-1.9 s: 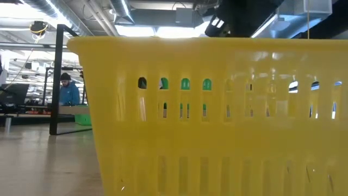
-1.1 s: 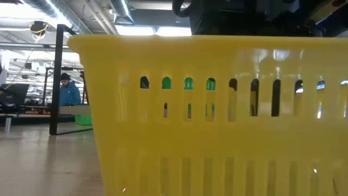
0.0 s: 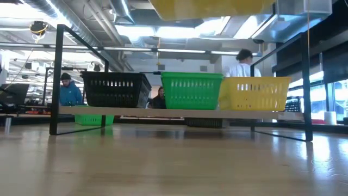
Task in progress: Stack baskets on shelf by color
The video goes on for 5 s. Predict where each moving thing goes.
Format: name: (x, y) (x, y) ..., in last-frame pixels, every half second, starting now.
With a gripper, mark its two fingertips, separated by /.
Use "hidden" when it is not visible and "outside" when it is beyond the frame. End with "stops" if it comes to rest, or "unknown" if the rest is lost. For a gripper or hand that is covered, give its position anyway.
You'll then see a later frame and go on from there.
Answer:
yellow plastic basket: (211, 2) (208, 3) (204, 5) (213, 14) (224, 25) (223, 29) (238, 41) (249, 53) (250, 59) (251, 63) (250, 68)
robot's left gripper: outside outside outside (124, 7)/(122, 5) stops
robot's right gripper: outside (218, 5)/(218, 5) (216, 10)/(216, 10) (221, 7)/(221, 7) (246, 27)/(246, 27) (241, 38)/(241, 38) (264, 55)/(264, 55) (271, 56)/(271, 56) (268, 60)/(272, 62) (269, 63)/(274, 65) (264, 65)/(268, 66)

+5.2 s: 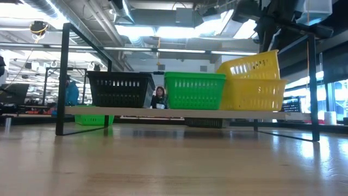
yellow plastic basket: (249, 73) (248, 79) (250, 90) stops
robot's left gripper: (122, 8)/(121, 5) (122, 8)/(121, 5) (122, 8)/(121, 5) (108, 13)/(107, 10) (83, 31)/(86, 29) (46, 40)/(51, 39) outside (53, 34)/(59, 33) (58, 62)/(64, 62) (72, 87)/(78, 87) (70, 99)/(75, 98)
robot's right gripper: (260, 65)/(265, 67) (257, 66)/(261, 67) (246, 52)/(249, 53) (238, 42)/(241, 43) (248, 0)/(250, 2) outside outside outside outside stops

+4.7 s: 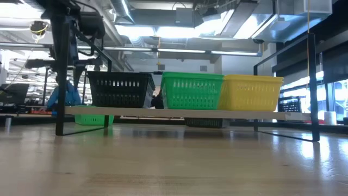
green plastic basket: (94, 115) (94, 115) (94, 115) (94, 114) (95, 113) (100, 103) (124, 55) (155, 28) (183, 35) (187, 44) (180, 51)
robot's left gripper: (71, 92)/(76, 91) (69, 102)/(74, 101) (73, 102)/(78, 101) (73, 105)/(78, 104) (73, 112)/(77, 111) (84, 102)/(85, 102) (112, 49)/(112, 49) (147, 26)/(147, 26) (172, 34)/(172, 34) (169, 52)/(169, 52) (159, 59)/(159, 59)

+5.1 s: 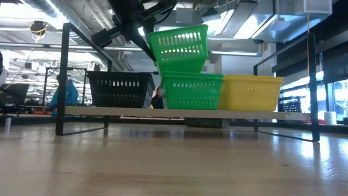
green plastic basket: (179, 52) (178, 53) (184, 54) (191, 47) (191, 54) (192, 81) (193, 87) stops
robot's left gripper: (159, 59)/(159, 59) (158, 60)/(159, 58) (159, 59)/(163, 56) (170, 52)/(170, 52) (168, 55)/(172, 52) (168, 61)/(172, 58) (174, 51)/(178, 48) (147, 10)/(150, 6) outside outside outside

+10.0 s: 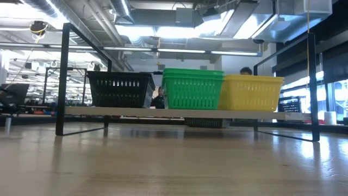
yellow plastic basket: hidden (134, 7) (152, 14) (160, 18) (162, 18) (165, 16) (168, 11) (171, 7) (176, 8) (178, 12) (234, 4)
robot's left gripper: outside outside (161, 0)/(162, 0) (163, 5)/(163, 5) (166, 4)/(166, 4) outside outside outside outside outside outside
robot's right gripper: outside outside outside outside outside/(187, 2) (183, 6)/(186, 7) (184, 6)/(185, 7) (184, 6)/(184, 6) (187, 11)/(187, 11) (189, 12)/(189, 12) (226, 13)/(226, 13)

